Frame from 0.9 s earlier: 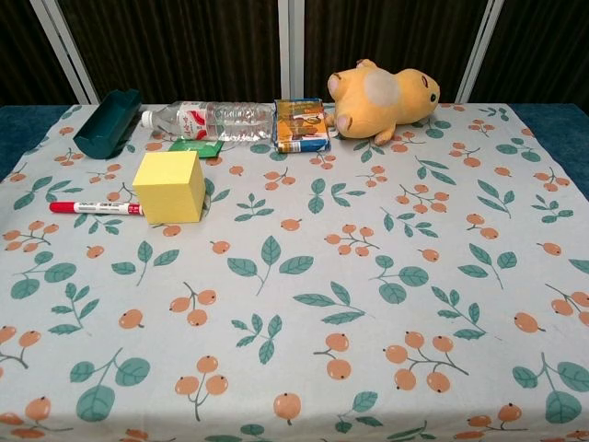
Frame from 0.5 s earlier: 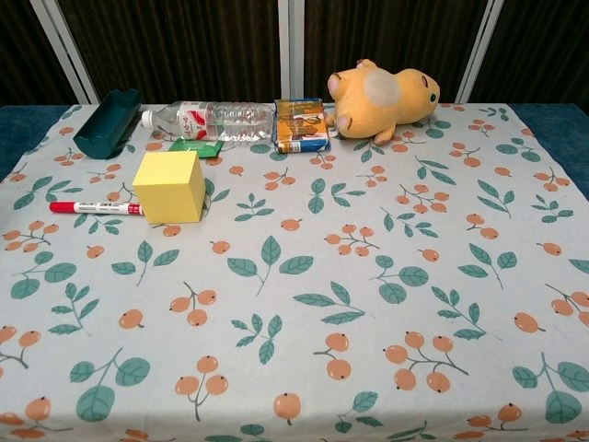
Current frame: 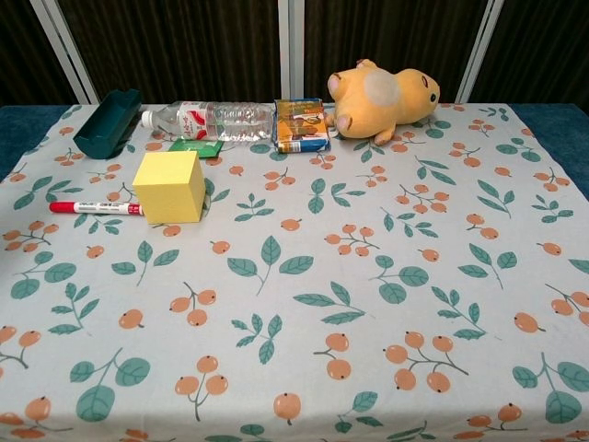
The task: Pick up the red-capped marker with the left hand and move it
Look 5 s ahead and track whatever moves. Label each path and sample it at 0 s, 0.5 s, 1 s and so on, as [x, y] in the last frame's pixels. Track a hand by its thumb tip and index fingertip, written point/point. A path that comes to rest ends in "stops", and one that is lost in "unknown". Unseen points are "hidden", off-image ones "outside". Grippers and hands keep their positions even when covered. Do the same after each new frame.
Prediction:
red-capped white marker: [98, 208] [98, 208] [98, 208] [98, 208] [98, 209] [98, 212] [98, 211] [96, 208] [87, 203] [81, 194] [91, 186]
left robot hand: outside outside [83, 208]/[95, 174] [90, 212]/[97, 185] [98, 221]/[98, 201] [98, 224]/[99, 205] [98, 222]/[104, 201] [101, 217]/[103, 201] [96, 212]/[97, 195] [88, 202]/[90, 185] [88, 194]/[91, 178]

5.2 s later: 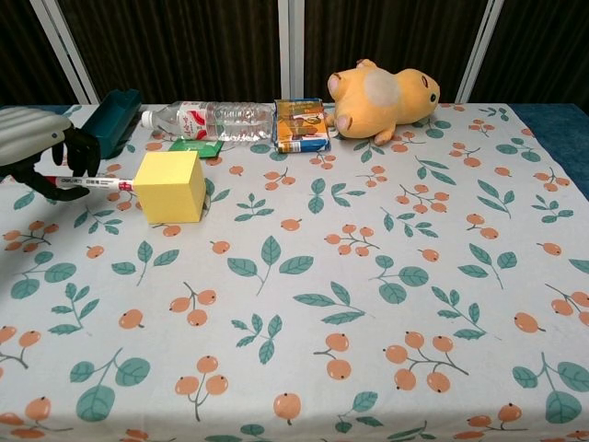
red-capped white marker: [94, 183] [124, 189] [162, 187] [201, 178] [237, 173] [284, 174] [306, 174] [257, 175] [184, 196] [181, 209] [181, 209]
yellow cube: [170, 187] [196, 187] [234, 186] [274, 181] [315, 180] [362, 184] [394, 189] stops
left robot hand: [88, 192]/[92, 175] [121, 197]/[126, 181] [157, 194]/[162, 178] [196, 186]/[202, 171] [237, 181]/[243, 167] [284, 182]/[289, 167] [306, 182]/[311, 167] [257, 183]/[263, 168] [174, 193]/[187, 172] [148, 186]/[177, 153] outside

